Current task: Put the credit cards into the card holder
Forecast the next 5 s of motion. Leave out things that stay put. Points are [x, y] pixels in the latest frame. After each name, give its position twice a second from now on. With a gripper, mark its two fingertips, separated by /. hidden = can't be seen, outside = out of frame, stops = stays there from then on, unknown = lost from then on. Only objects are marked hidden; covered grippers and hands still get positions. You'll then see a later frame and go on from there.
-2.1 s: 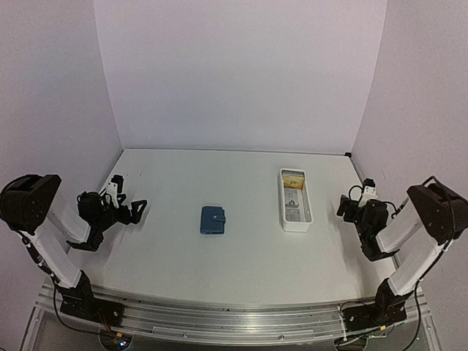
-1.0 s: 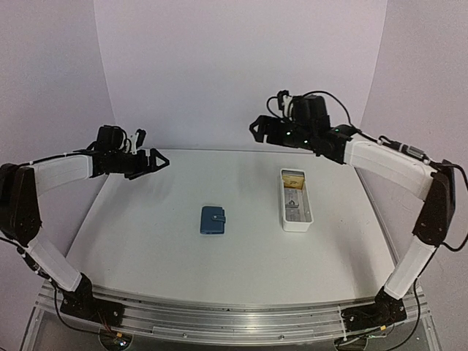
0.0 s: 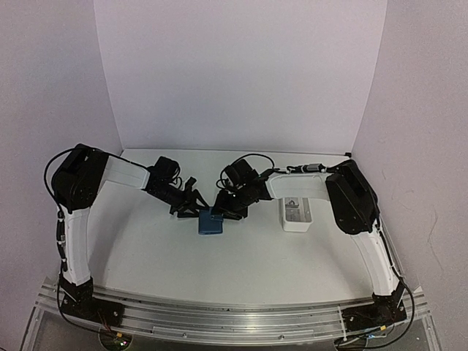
blue card holder: [211, 221] [211, 219] [207, 213] [204, 210] [202, 211] [201, 210] [202, 209] [203, 211] [200, 211] stops
robot's left gripper: [199, 215]/[208, 209] [203, 213]/[204, 212] [199, 198]/[199, 198] [198, 200]/[198, 200] [197, 201]/[197, 201] [196, 200]/[197, 200] [197, 199]/[197, 199] [195, 201]/[196, 201] [184, 206]/[200, 205] [184, 202]/[204, 203] [177, 188]/[197, 187]
robot's right gripper: [212, 213]/[223, 216] [212, 212]/[222, 217] [206, 191]/[218, 195] [203, 198]/[211, 201] [202, 210]/[208, 211] [202, 208]/[206, 208] [206, 207]/[206, 207] [227, 211]/[227, 211] [221, 206]/[221, 206] [203, 196]/[203, 196] [199, 189]/[199, 189]

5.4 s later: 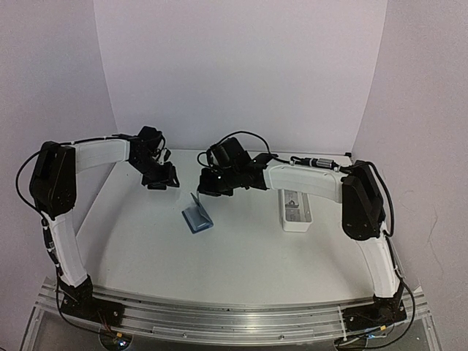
blue card holder: [198, 216] [198, 216] [198, 217] [197, 217] [196, 217] [193, 215] [206, 209] [199, 207] [199, 209] [203, 212] [198, 214]
robot's left gripper: [167, 189]/[179, 187] [187, 198]/[201, 191] [197, 203]/[197, 203] [194, 205]/[194, 204] [194, 202]/[194, 201] [184, 198]/[200, 190] [173, 187]/[192, 181] [183, 207]/[201, 200] [180, 203]/[194, 197] [179, 208]/[189, 205] [180, 214]/[190, 210]
robot's right gripper: [199, 189]/[199, 189] [198, 190]/[198, 190] [197, 196]/[197, 196] [177, 221]/[199, 212] [186, 221]/[201, 213] [198, 217]/[198, 217] [217, 217]/[217, 217] [206, 206]/[206, 206] [208, 207]/[208, 207] [216, 214]/[216, 214] [214, 217]/[214, 217]

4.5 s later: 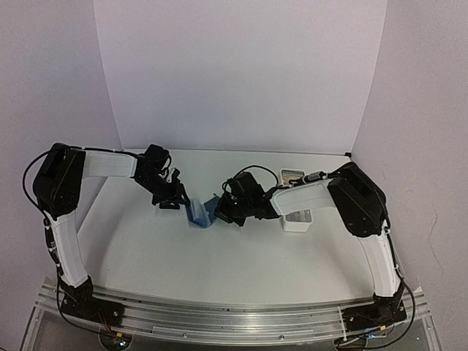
blue card holder: [203, 212] [198, 214] [198, 216] [199, 217] [200, 218] [200, 217] [200, 216] [199, 216] [196, 216] stops
robot's left gripper: [179, 208]/[189, 204] [180, 213]/[190, 210] [190, 213]/[190, 213] [190, 211]/[190, 211] [192, 212]/[192, 212] [188, 203]/[194, 203] [183, 203]/[190, 204] [178, 202]/[187, 203] [177, 202]/[186, 204] [178, 203]/[186, 206] [197, 186]/[199, 186]
robot's right gripper: [216, 214]/[216, 214] [215, 216]/[215, 216] [208, 216]/[214, 220] [203, 191]/[210, 193] [206, 218]/[206, 218] [210, 218]/[210, 218] [210, 218]/[210, 218] [209, 218]/[209, 218] [202, 219]/[202, 219] [195, 219]/[195, 219] [195, 219]/[195, 219]

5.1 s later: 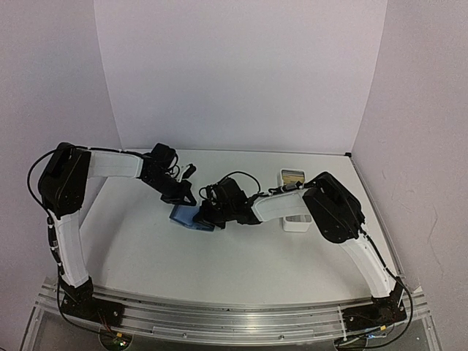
robot's left gripper: [195, 204]/[195, 204] [191, 216]/[191, 216] [183, 216]/[183, 216] [179, 215]/[179, 215] [174, 216]/[174, 216] [179, 208]/[179, 208] [180, 186]/[192, 182] [178, 168]/[192, 169] [183, 157]/[195, 167] [184, 163]/[197, 172] [183, 164]/[196, 173]
robot's right gripper: [195, 219]/[195, 219] [197, 220]/[197, 220] [204, 218]/[204, 218] [203, 217]/[203, 217] [201, 213]/[201, 213] [199, 208]/[199, 208] [204, 169]/[222, 173] [267, 148]/[287, 131] [290, 172]/[295, 149] [289, 186]/[289, 170] [289, 185]/[289, 172]

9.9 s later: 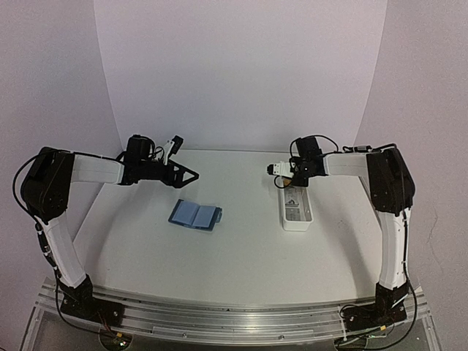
robot's right gripper: [290, 175]/[290, 175] [290, 176]/[290, 176] [290, 180]/[290, 176] [291, 185]/[291, 179] [290, 182]/[291, 177] [289, 180]/[290, 175] [288, 187]/[290, 169] [290, 187]/[293, 164] [289, 186]/[291, 163] [289, 183]/[290, 170] [291, 183]/[293, 170]

